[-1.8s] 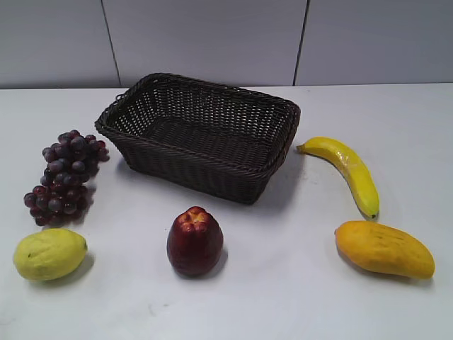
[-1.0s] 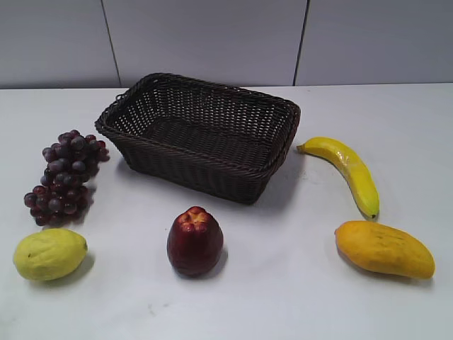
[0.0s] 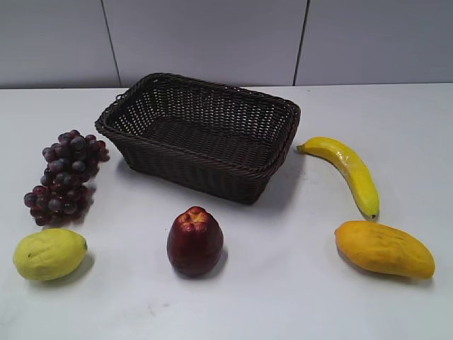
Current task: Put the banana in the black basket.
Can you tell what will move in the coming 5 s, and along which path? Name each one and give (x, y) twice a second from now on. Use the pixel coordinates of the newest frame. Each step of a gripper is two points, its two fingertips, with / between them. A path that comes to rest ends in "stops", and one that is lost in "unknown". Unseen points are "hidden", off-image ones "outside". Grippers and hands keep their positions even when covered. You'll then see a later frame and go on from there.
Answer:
yellow banana: (351, 168) (351, 168) (351, 168) (351, 168) (351, 168) (351, 168) (351, 168) (358, 151) (357, 70) (300, 68) (226, 97)
robot's right gripper: outside outside outside (388, 128)/(434, 117) (362, 158)/(401, 149) (346, 167)/(381, 159) (341, 176)/(371, 170) (349, 168)/(368, 164) (362, 75)/(383, 71) (272, 49)/(292, 42) (207, 99)/(223, 89)

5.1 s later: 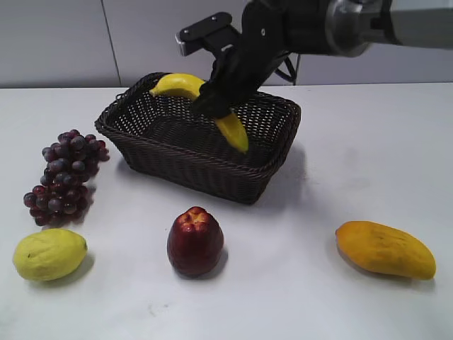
yellow banana: (209, 104) (208, 125) (207, 135) stops
robot's right gripper: (209, 112)/(224, 102) (210, 131)/(236, 111) (246, 87)/(280, 70) (389, 39)/(434, 31) outside outside outside stops

